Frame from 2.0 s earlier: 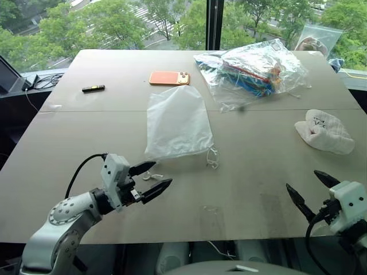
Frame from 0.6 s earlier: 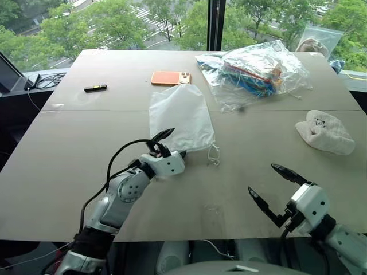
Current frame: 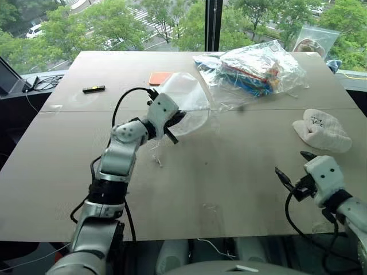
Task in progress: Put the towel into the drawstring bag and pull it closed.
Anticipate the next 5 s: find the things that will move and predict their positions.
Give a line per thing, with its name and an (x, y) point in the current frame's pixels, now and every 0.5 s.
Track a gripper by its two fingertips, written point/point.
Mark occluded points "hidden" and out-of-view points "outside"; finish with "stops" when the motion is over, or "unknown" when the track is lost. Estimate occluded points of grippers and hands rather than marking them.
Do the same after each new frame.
white drawstring bag: (181, 105) (191, 103) (190, 104) (191, 109) (192, 114) (181, 104) (178, 92) (171, 112) (169, 113) (170, 115) (171, 117)
white towel with black embroidery: (323, 131) (321, 129) (311, 120) (276, 123) (241, 126) (211, 132) (208, 129) (225, 142) (224, 156) (223, 158) (218, 159)
left gripper: (186, 112)/(186, 114) (197, 102)/(196, 104) (194, 102)/(194, 104) (204, 108)/(204, 110) (214, 113)/(213, 116) (218, 116)/(217, 118) (205, 128)/(205, 129) (183, 121)/(183, 123) (188, 124)/(187, 126) (190, 125)/(189, 127) (193, 125)/(193, 127)
right gripper: (275, 167)/(300, 152) (315, 140)/(335, 129) (302, 123)/(310, 117) (272, 125)/(278, 120) (242, 127)/(246, 124) (206, 137)/(209, 135) (206, 132)/(209, 129) (232, 144)/(233, 140) (227, 179)/(231, 150) (230, 161)/(242, 146) (224, 161)/(228, 159)

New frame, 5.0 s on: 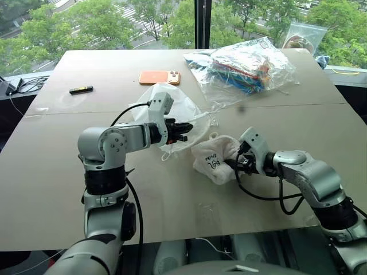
white drawstring bag: (171, 117) (179, 116) (181, 116) (181, 113) (175, 104) (186, 102) (183, 111) (169, 122) (172, 121) (174, 121) (174, 119)
white towel with black embroidery: (218, 159) (204, 162) (212, 144) (209, 142) (202, 144) (194, 116) (185, 111) (175, 126) (177, 128) stops
left gripper: (193, 125)/(193, 127) (200, 127)/(199, 128) (197, 125)/(197, 127) (198, 117)/(198, 119) (202, 123)/(201, 125) (208, 136)/(208, 138) (204, 133)/(204, 135) (192, 125)/(191, 126) (191, 129)/(190, 130) (189, 133)/(189, 134) (185, 135)/(185, 136)
right gripper: (224, 161)/(228, 159) (210, 163)/(213, 162) (217, 145)/(220, 144) (211, 144)/(214, 143) (206, 146)/(208, 144) (200, 133)/(202, 131) (200, 127)/(209, 120) (207, 141)/(224, 128) (216, 137)/(227, 128) (225, 133)/(230, 129) (232, 130)/(234, 128)

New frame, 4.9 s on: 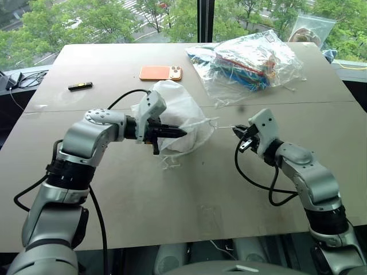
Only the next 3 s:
white drawstring bag: (174, 119) (176, 120) (179, 121) (186, 116) (201, 101) (216, 87) (221, 93)
white towel with black embroidery: (178, 129) (180, 128) (181, 127) (187, 121) (202, 108) (217, 94) (221, 101)
left gripper: (187, 132)/(186, 134) (180, 143)/(181, 146) (172, 154)/(175, 158) (158, 144)/(159, 146) (136, 105)/(138, 107) (114, 66)/(116, 67) (112, 64)/(115, 65)
right gripper: (232, 129)/(234, 127) (231, 135)/(233, 133) (229, 141)/(231, 139) (252, 124)/(254, 122) (298, 93)/(300, 92) (345, 63)/(347, 61) (362, 65)/(364, 63)

